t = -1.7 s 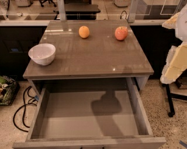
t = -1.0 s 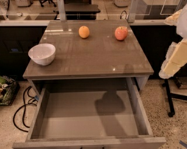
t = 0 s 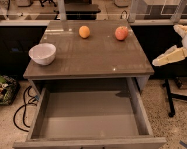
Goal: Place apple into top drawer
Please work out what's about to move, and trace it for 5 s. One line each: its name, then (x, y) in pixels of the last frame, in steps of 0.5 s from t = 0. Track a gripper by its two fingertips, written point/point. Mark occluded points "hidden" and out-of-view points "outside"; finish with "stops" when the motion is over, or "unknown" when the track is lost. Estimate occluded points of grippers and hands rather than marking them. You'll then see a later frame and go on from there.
robot gripper: (153, 63)/(174, 27) (150, 47)/(178, 15) (144, 39)/(174, 11) (136, 35)/(167, 11) (129, 31)/(160, 11) (126, 31)/(156, 14) (123, 32)/(152, 18) (119, 33)/(147, 21) (117, 34)/(143, 23) (114, 35)/(139, 25) (115, 36)/(131, 28)

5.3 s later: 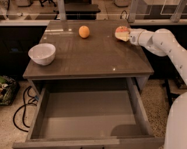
red apple: (122, 33) (121, 33) (121, 33) (122, 31) (124, 29) (127, 33) (129, 37) (125, 43) (122, 49) (119, 53) (115, 59)
robot gripper: (116, 35)/(124, 29) (115, 35)/(122, 29) (115, 35)/(122, 29) (116, 34)/(124, 27) (117, 32)/(126, 25) (120, 37)/(129, 28) (122, 42)/(132, 30) (117, 50)/(129, 37) (114, 56)/(126, 41) (111, 61)/(124, 46) (108, 67)/(120, 51)

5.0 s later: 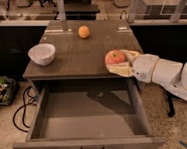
red apple: (115, 59) (111, 75) (107, 88) (103, 97) (99, 100) (95, 101) (89, 100) (83, 102) (79, 105) stops
robot gripper: (108, 67)/(120, 51) (104, 84)/(115, 66) (101, 97)/(110, 79) (98, 105)/(106, 88) (94, 107)/(102, 91) (89, 108)/(97, 93) (84, 107)/(91, 92) (79, 109)/(85, 94) (75, 111)/(80, 96) stops

